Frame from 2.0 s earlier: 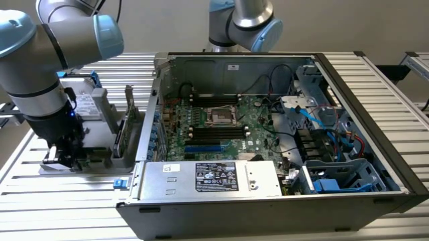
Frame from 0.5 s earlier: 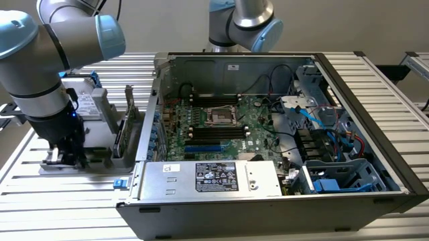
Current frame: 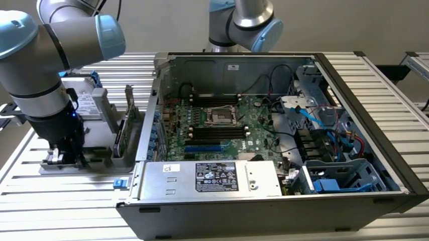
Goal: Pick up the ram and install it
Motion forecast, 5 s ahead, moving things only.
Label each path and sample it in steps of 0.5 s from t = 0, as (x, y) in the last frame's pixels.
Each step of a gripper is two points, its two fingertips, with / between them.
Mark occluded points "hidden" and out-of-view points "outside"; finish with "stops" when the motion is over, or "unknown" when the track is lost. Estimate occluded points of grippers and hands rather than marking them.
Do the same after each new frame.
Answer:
green RAM stick: (76, 163) (76, 163) (76, 163) (76, 162) (75, 160) (74, 158) (73, 156) (70, 153) (66, 148) (65, 143) (69, 137)
gripper: (80, 164)/(80, 165) (80, 164)/(80, 165) (80, 164)/(80, 165) (80, 163)/(79, 164) (79, 162)/(78, 163) (77, 160)/(77, 161) (76, 158)/(75, 160) (74, 155)/(73, 157) (70, 150)/(69, 152) (67, 144)/(66, 145) (68, 138)/(67, 139)

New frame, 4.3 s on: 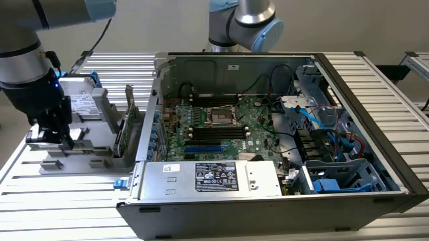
green RAM stick: (63, 145) (67, 140) (71, 134) (75, 129) (80, 123) (86, 118) (92, 113) (100, 108) (111, 104) (123, 101) (136, 99)
gripper: (68, 147)/(67, 148) (67, 140)/(66, 141) (71, 135)/(70, 136) (79, 130)/(78, 132) (88, 126)/(88, 127) (95, 121)/(94, 122) (100, 116)/(99, 117) (108, 111)/(107, 112) (119, 107)/(119, 108) (132, 104)/(131, 105) (144, 101)/(144, 102)

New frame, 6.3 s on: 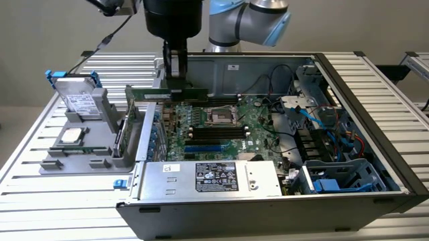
green RAM stick: (169, 94) (183, 97) (196, 101) (208, 103) (219, 105) (224, 103) stops
gripper: (177, 97)/(177, 98) (190, 99)/(190, 100) (203, 103)/(204, 104) (215, 106)/(216, 107) (227, 107)/(227, 109) (232, 104)/(232, 105) (231, 104)/(232, 105) stops

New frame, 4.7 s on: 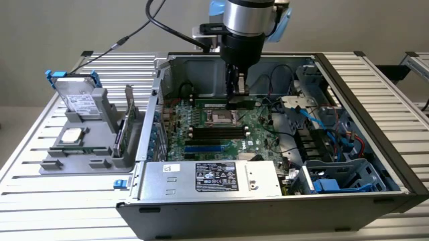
green RAM stick: (225, 104) (225, 103) (223, 101) (221, 99) (220, 98) (220, 98) (220, 99) (220, 100) (220, 104) (220, 108) (220, 112)
gripper: (230, 106)/(230, 108) (229, 105)/(229, 106) (228, 102)/(228, 103) (225, 100)/(225, 102) (224, 100)/(224, 102) (224, 100)/(224, 102) (224, 100)/(224, 102) (224, 101)/(224, 102) (224, 106)/(224, 107) (224, 111)/(224, 112) (224, 114)/(224, 115)

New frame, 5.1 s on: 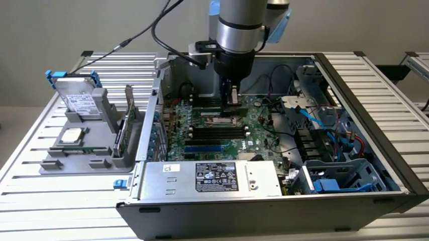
green RAM stick: (220, 113) (219, 116) (219, 119) (219, 121) (219, 123) stops
gripper: (224, 114)/(224, 115) (224, 117)/(224, 118) (224, 120)/(224, 121) (224, 122)/(224, 123) (223, 124)/(224, 125) stops

